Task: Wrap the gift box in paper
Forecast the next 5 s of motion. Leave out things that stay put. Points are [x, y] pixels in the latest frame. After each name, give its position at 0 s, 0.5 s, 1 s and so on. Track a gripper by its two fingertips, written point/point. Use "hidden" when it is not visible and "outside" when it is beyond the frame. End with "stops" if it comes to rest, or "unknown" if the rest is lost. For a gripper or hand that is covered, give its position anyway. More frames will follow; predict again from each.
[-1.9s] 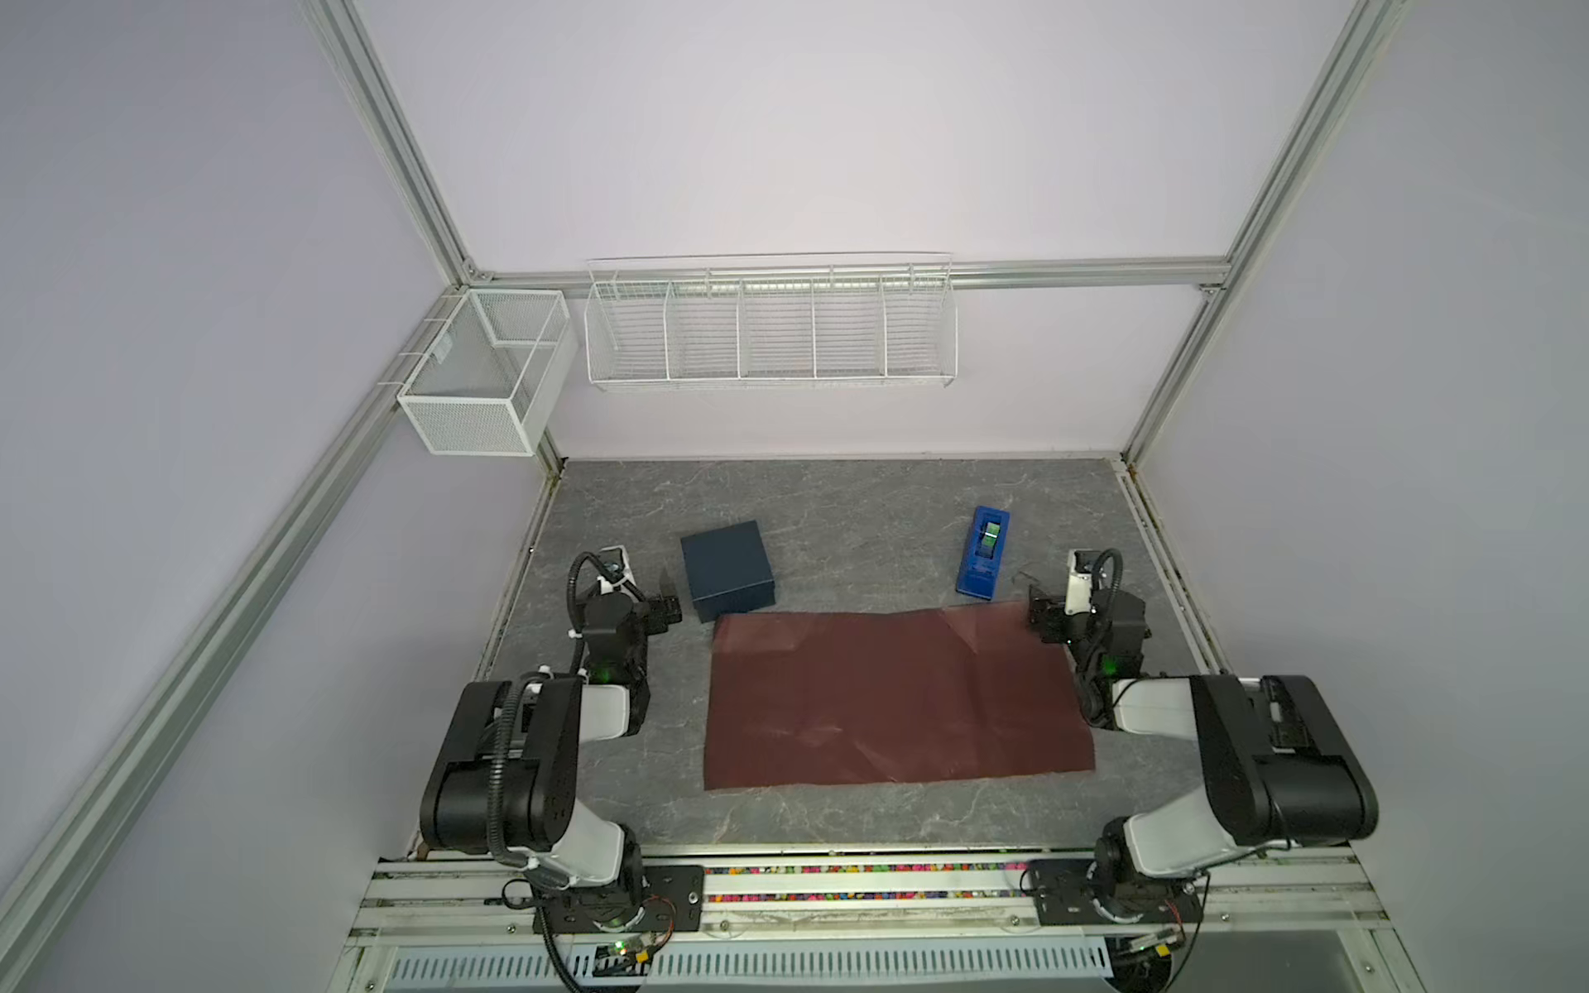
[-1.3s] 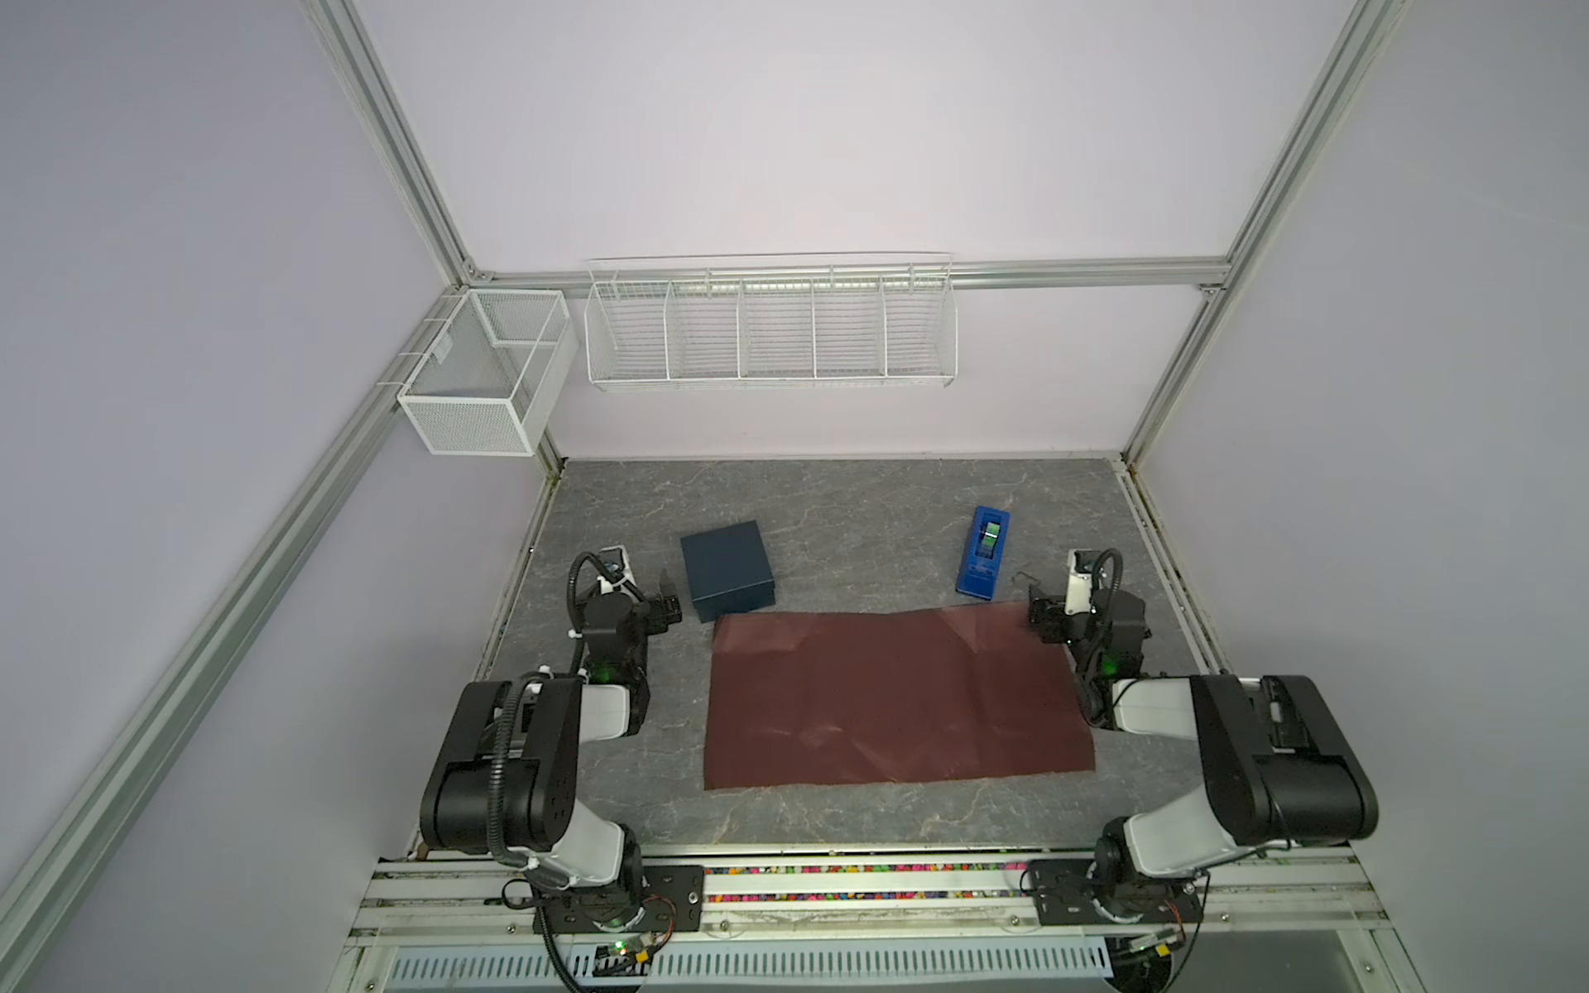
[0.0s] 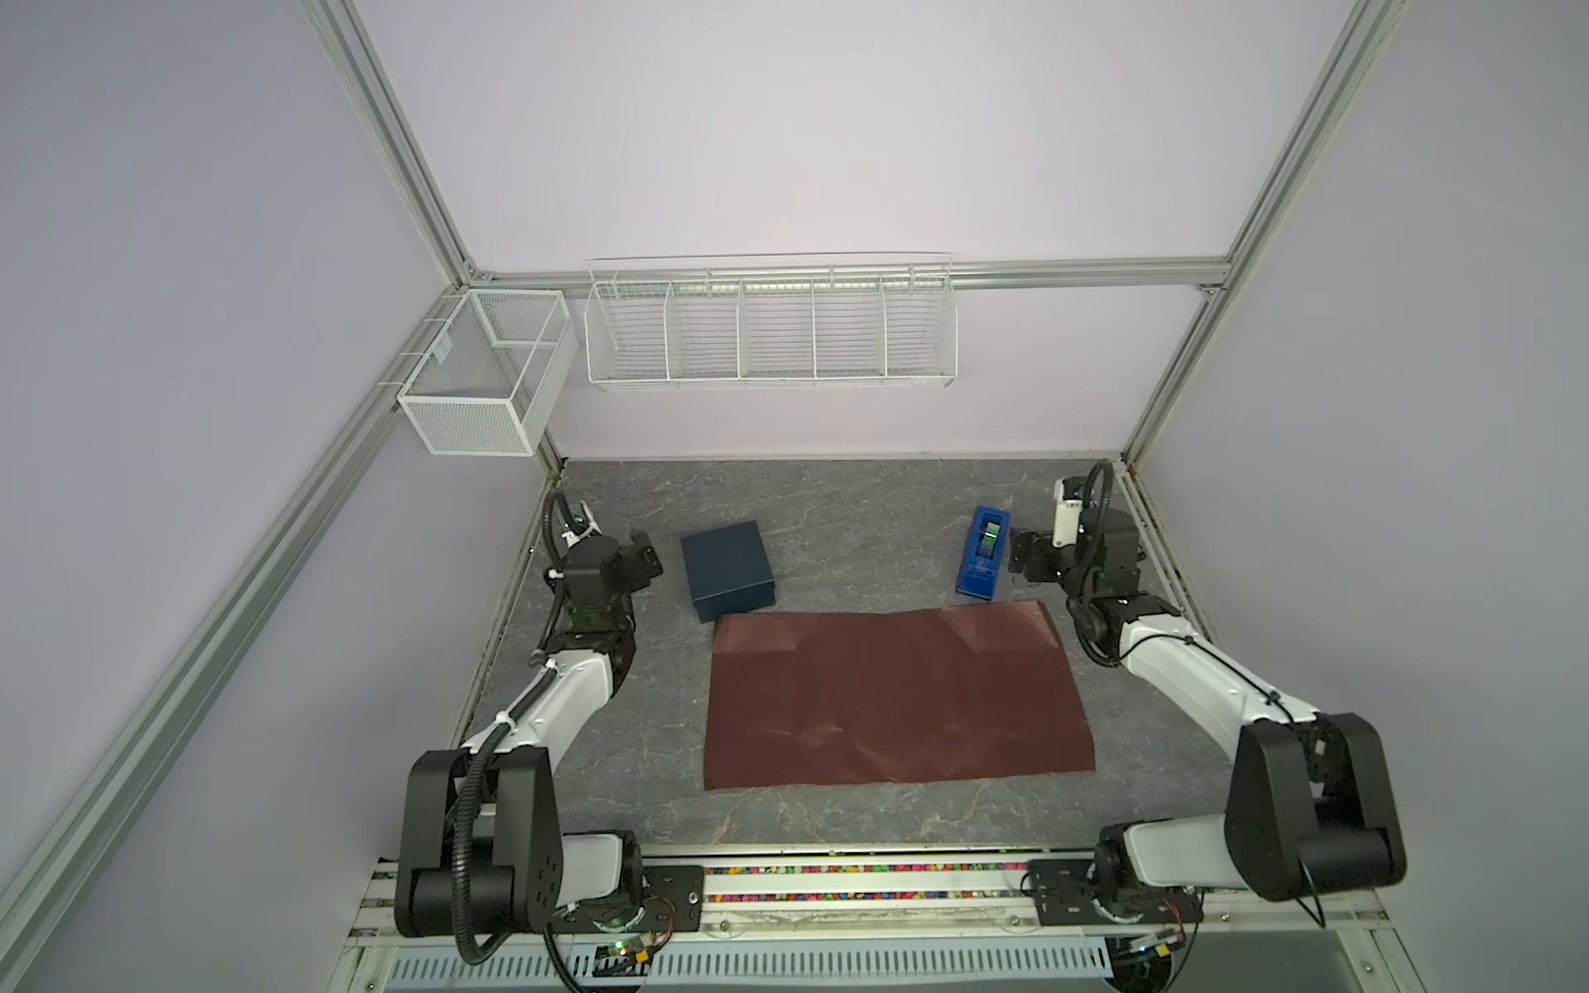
dark blue gift box: [727, 568] [727, 568] [729, 568] [758, 573] [775, 576] [779, 573] [783, 571] [790, 571] [797, 571] [810, 573] [815, 573]
left gripper: [598, 531]/[643, 531] [678, 534]/[693, 559] [696, 526]/[709, 553] [741, 517]/[756, 541] [758, 519]/[771, 544] [757, 529]/[755, 559] [757, 536]/[747, 568] [756, 540]/[747, 571] [757, 541]/[750, 571] [764, 523]/[779, 545] [785, 530]/[797, 552]
right gripper: [1013, 531]/[1055, 526] [881, 541]/[904, 519] [839, 547]/[861, 519] [821, 557]/[842, 524] [821, 568]/[834, 535] [820, 565]/[832, 534] [824, 562]/[835, 532] [831, 563]/[842, 533] [839, 564]/[849, 534] [849, 567]/[863, 539] [857, 568]/[869, 541]

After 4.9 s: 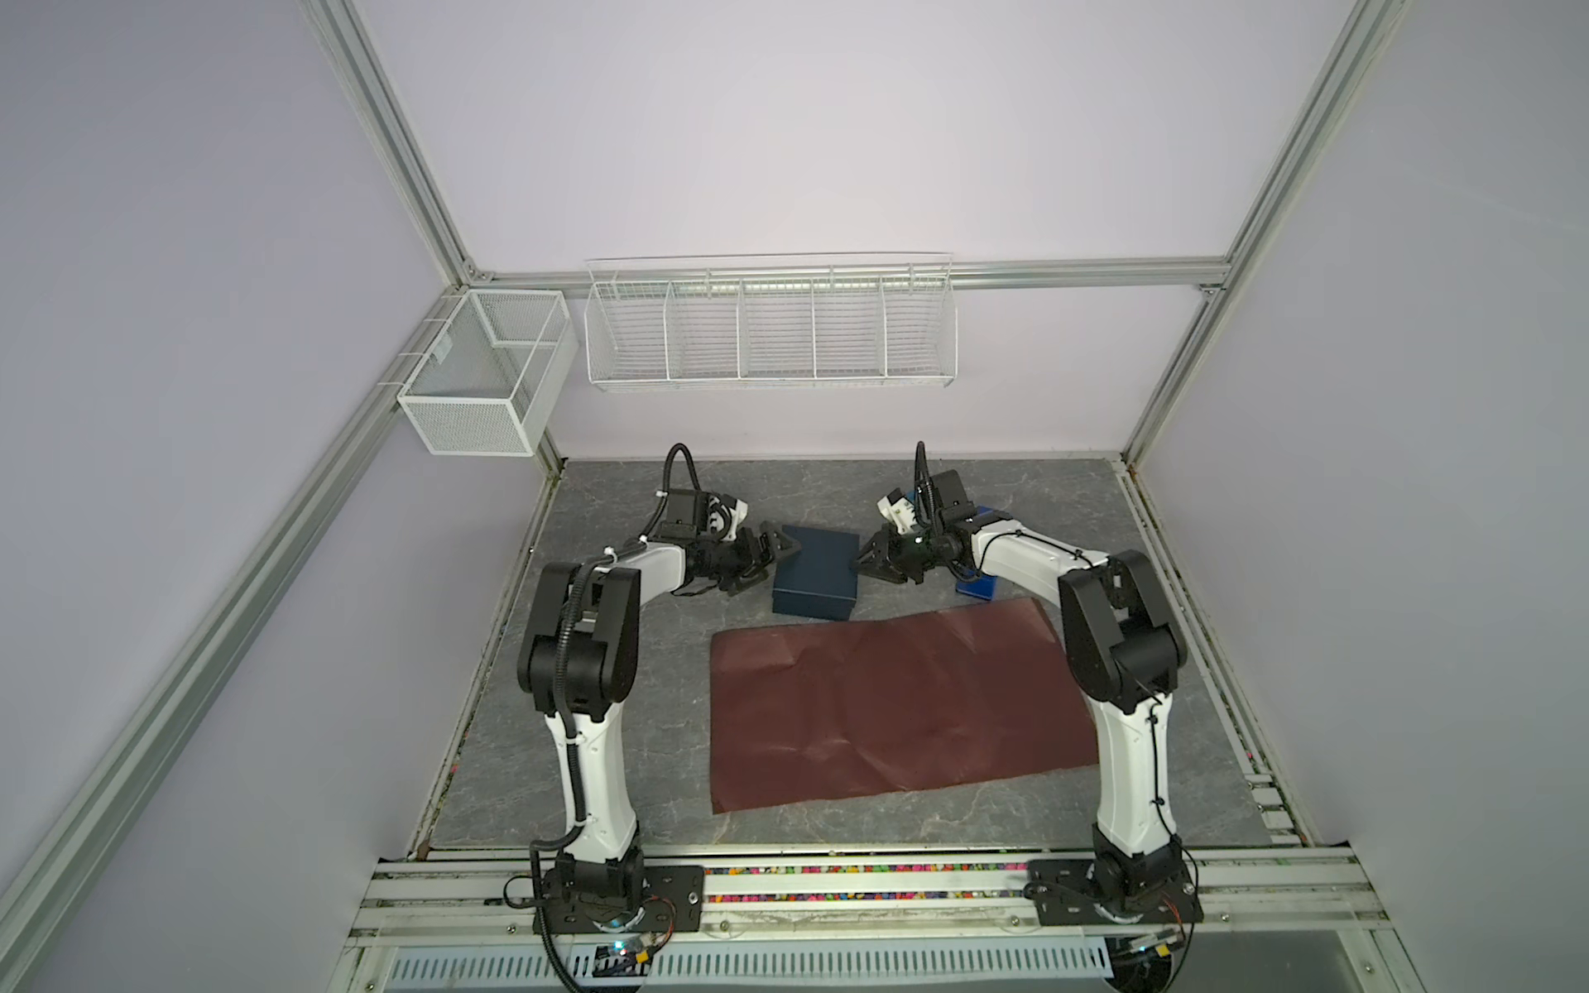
dark blue gift box: [814, 573] [816, 573] [820, 572] [822, 570] [814, 557] [801, 543] [799, 551] [799, 551] [799, 568] [821, 631] [834, 658]
red wrapping paper: [896, 703] [896, 703] [896, 703] [896, 703] [896, 703] [896, 703] [896, 703] [859, 698] [822, 690] stops
left gripper: [782, 529]/[794, 551] [795, 535]/[809, 555] [799, 541]/[814, 556] [801, 544]/[816, 555] [794, 534]/[809, 543] [781, 523]/[796, 532] [780, 531]/[794, 541] [780, 531]/[794, 541] [782, 554]/[797, 561] [800, 610]/[815, 618] [812, 638]/[827, 645]
right gripper: [857, 568]/[869, 541] [859, 566]/[871, 541] [862, 566]/[875, 541] [873, 564]/[889, 537] [941, 576]/[965, 547] [1036, 628]/[1064, 594] [1048, 688]/[1068, 650] [1006, 695]/[1025, 663] [971, 698]/[986, 663] [967, 678]/[984, 642] [961, 670]/[981, 633]

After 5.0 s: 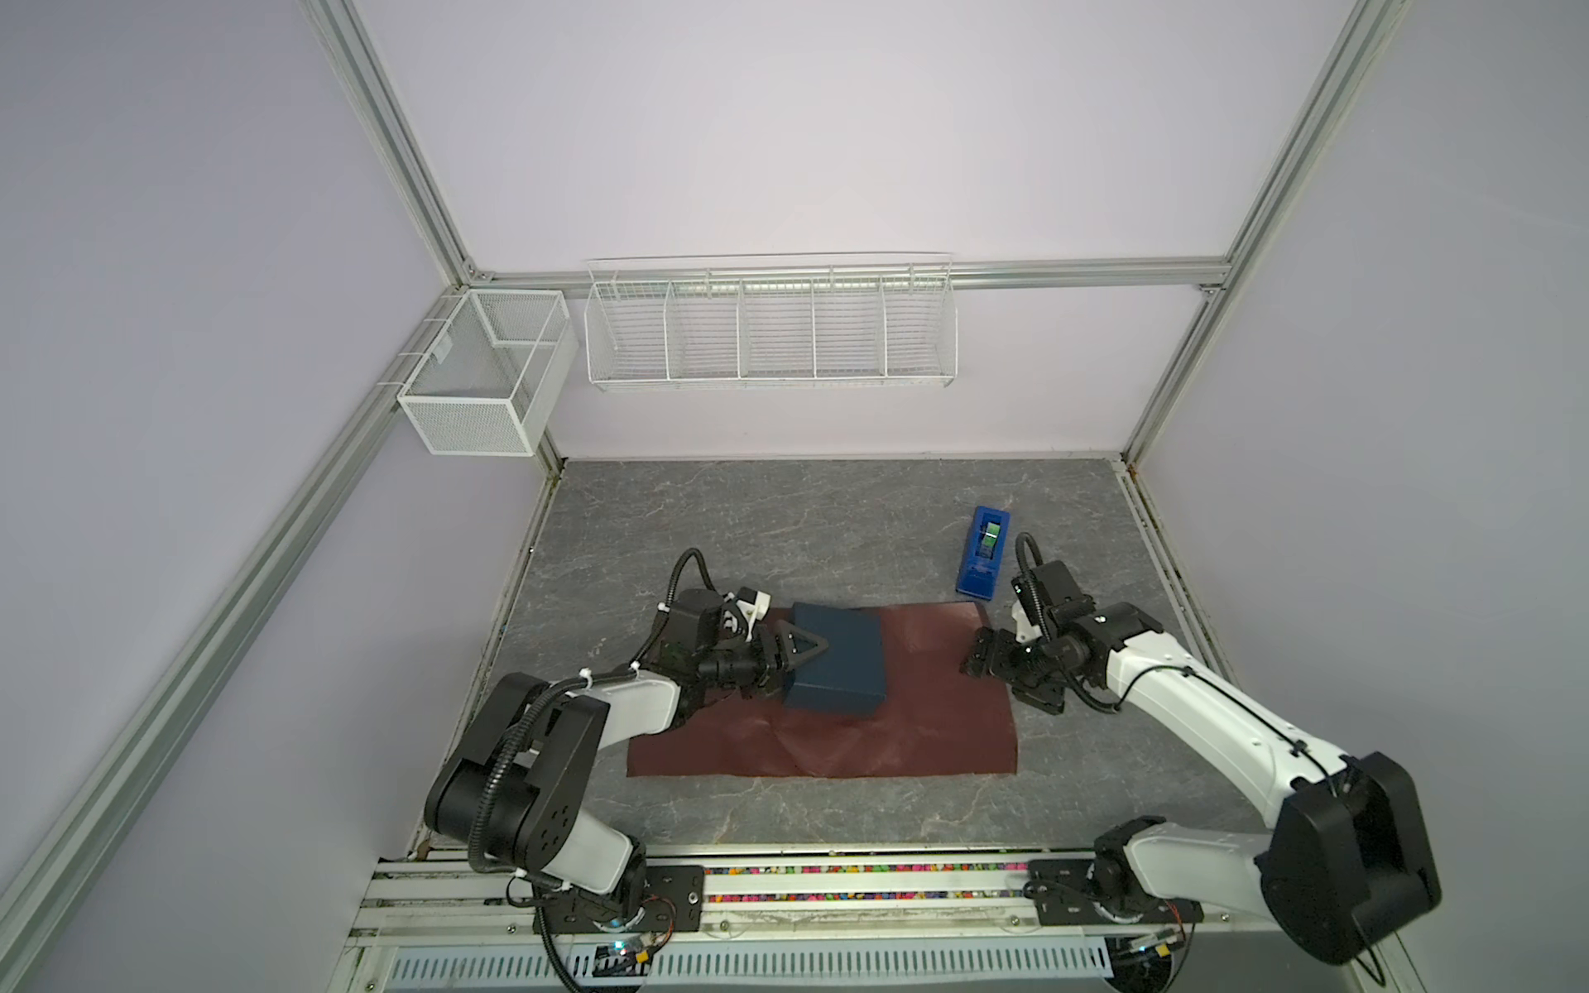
left gripper: [812, 638]/[827, 645] [809, 645]/[827, 660] [799, 640]/[814, 655] [798, 638]/[812, 654] [796, 636]/[809, 652] [794, 633]/[807, 650] [789, 612]/[805, 634] [788, 598]/[808, 623] [806, 611]/[825, 634] [824, 623]/[842, 645] [824, 623]/[842, 645]
right gripper: [961, 670]/[981, 633] [961, 670]/[981, 633] [924, 660]/[944, 623] [888, 660]/[909, 624] [852, 660]/[874, 625] [817, 660]/[839, 626] [867, 641]/[890, 606] [913, 631]/[938, 596] [945, 659]/[972, 625] [978, 688]/[1006, 653] [973, 678]/[1003, 655]

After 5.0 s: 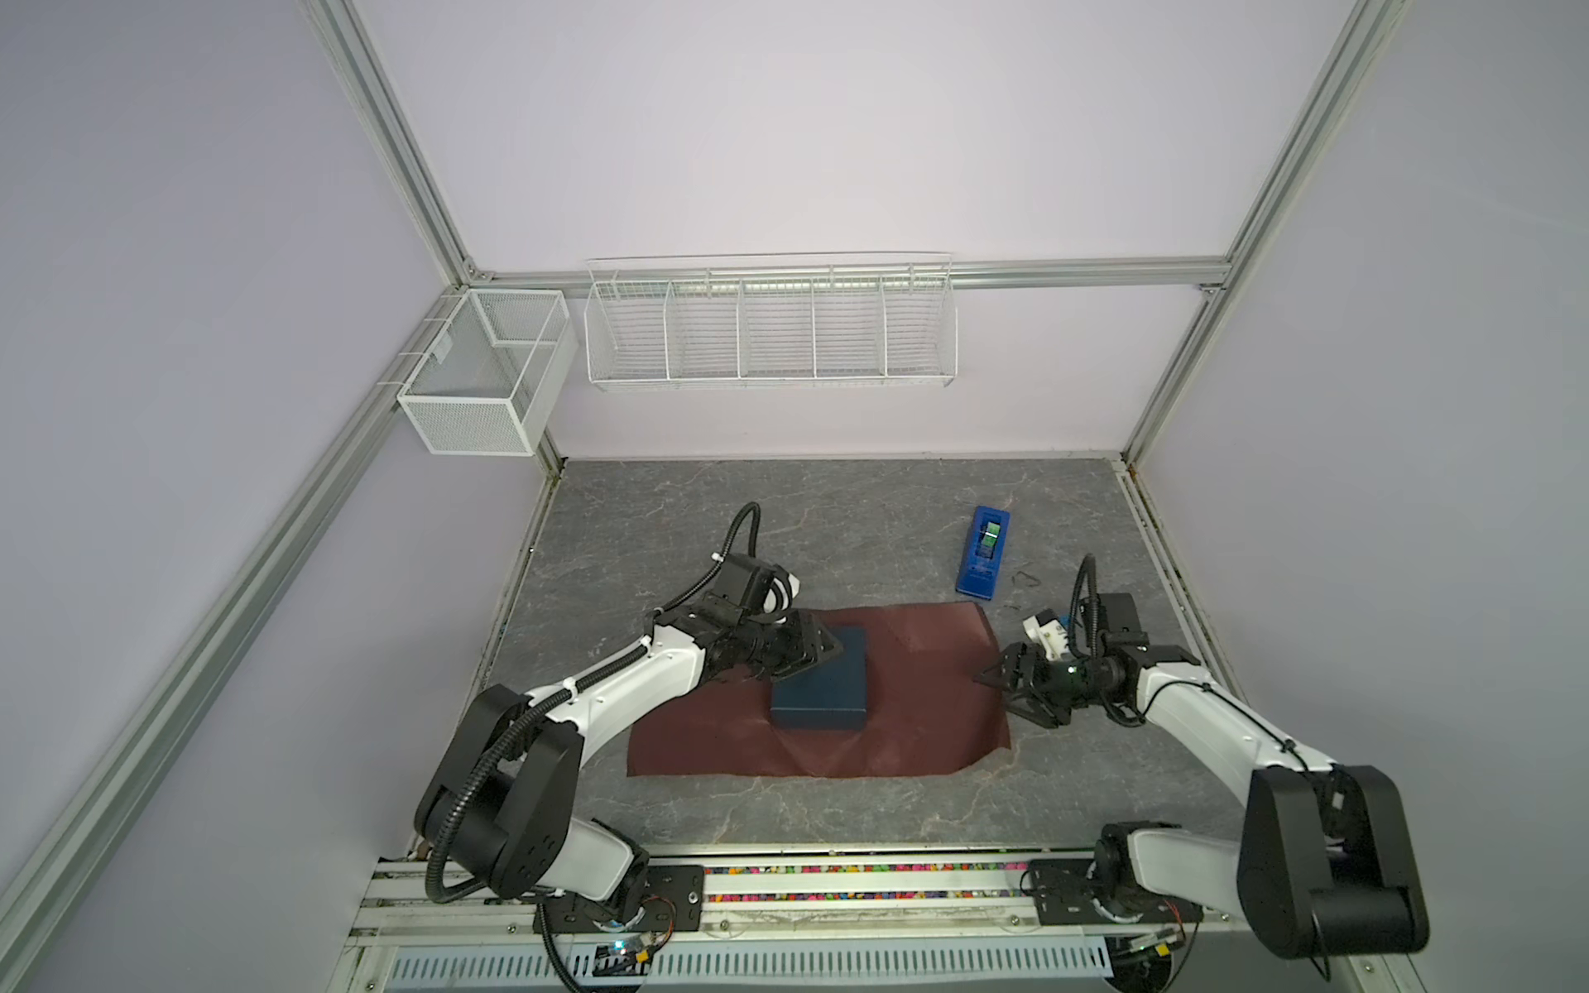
red wrapping paper: [822, 690] [822, 690] [818, 688] [802, 688] [781, 688] [776, 690] [775, 690] [767, 690] [759, 690] stops
left gripper: [824, 623]/[842, 645] [824, 623]/[839, 645] [796, 612]/[813, 637] [787, 604]/[805, 628] [796, 597]/[814, 619] [815, 596]/[830, 618] [814, 606]/[829, 625] [791, 614]/[805, 629] [772, 621]/[784, 636] [764, 621]/[772, 638] [761, 627]/[768, 645]
right gripper: [973, 678]/[1003, 655] [993, 705]/[1010, 688] [981, 701]/[996, 686] [923, 694]/[937, 679] [845, 686]/[860, 671] [825, 687]/[840, 672] [820, 685]/[835, 670] [819, 679]/[833, 662] [841, 665]/[856, 645] [835, 665]/[850, 645] [822, 670]/[838, 650]

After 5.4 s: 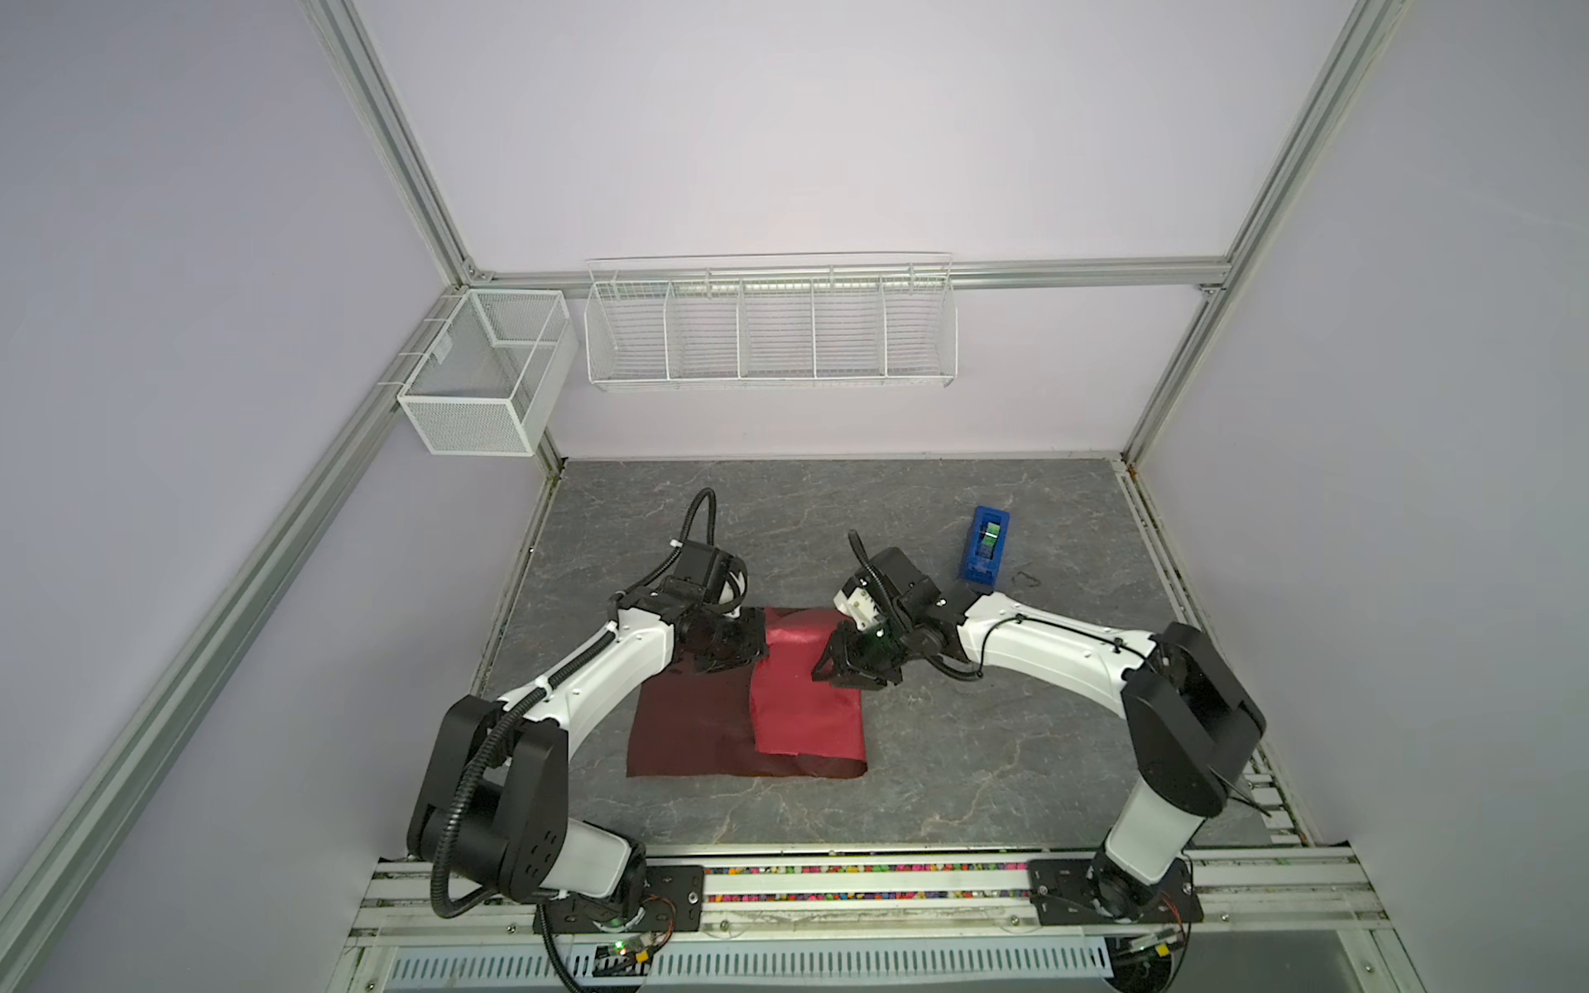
red wrapping paper: [752, 690] [752, 690] [753, 690] [766, 685] [793, 672] stops
left gripper: [760, 633]/[767, 653] [763, 629]/[773, 649] [777, 639]/[792, 657] [792, 642]/[807, 656] [815, 633]/[830, 645] [819, 631]/[834, 643] [823, 629]/[838, 642] [826, 628]/[841, 641] [824, 631]/[839, 643] stops
right gripper: [809, 675]/[827, 655] [809, 675]/[827, 655] [812, 675]/[828, 655] [839, 667]/[855, 644] [890, 648]/[910, 618] [884, 649]/[904, 620] [879, 650]/[898, 622] [874, 650]/[894, 623] [874, 650]/[894, 623] [874, 650]/[894, 623] [886, 643]/[904, 616]

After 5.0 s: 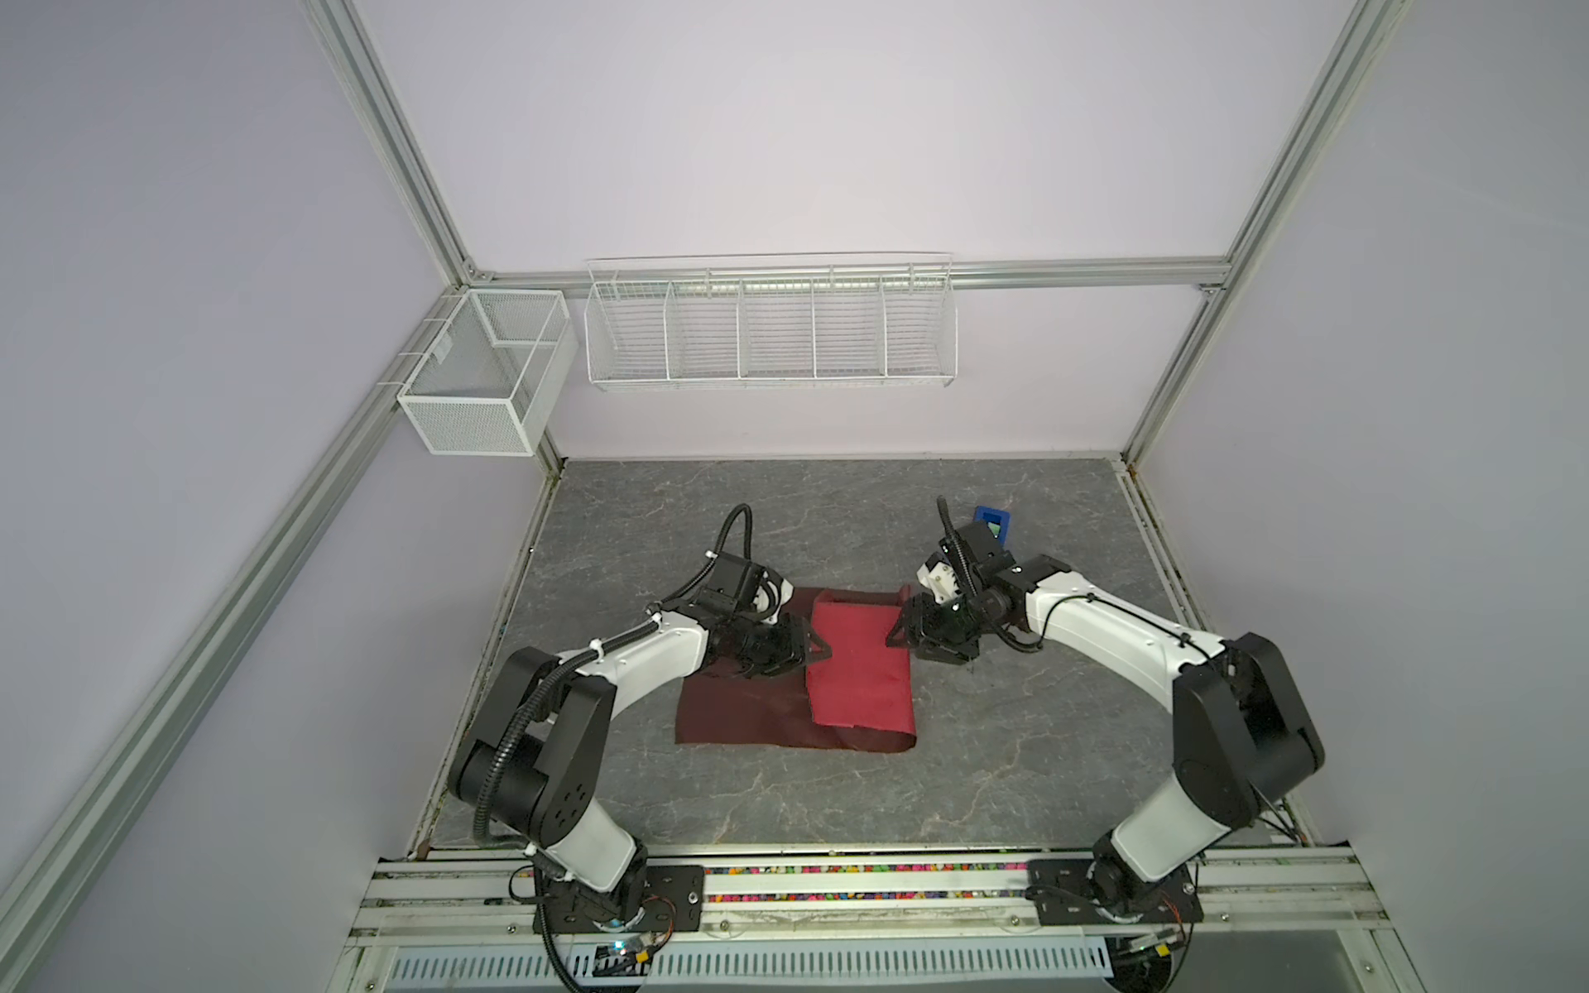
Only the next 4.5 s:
left gripper: [817, 633]/[832, 650] [817, 633]/[832, 650] [775, 621]/[785, 642] [787, 623]/[800, 642] [815, 628]/[831, 645] stops

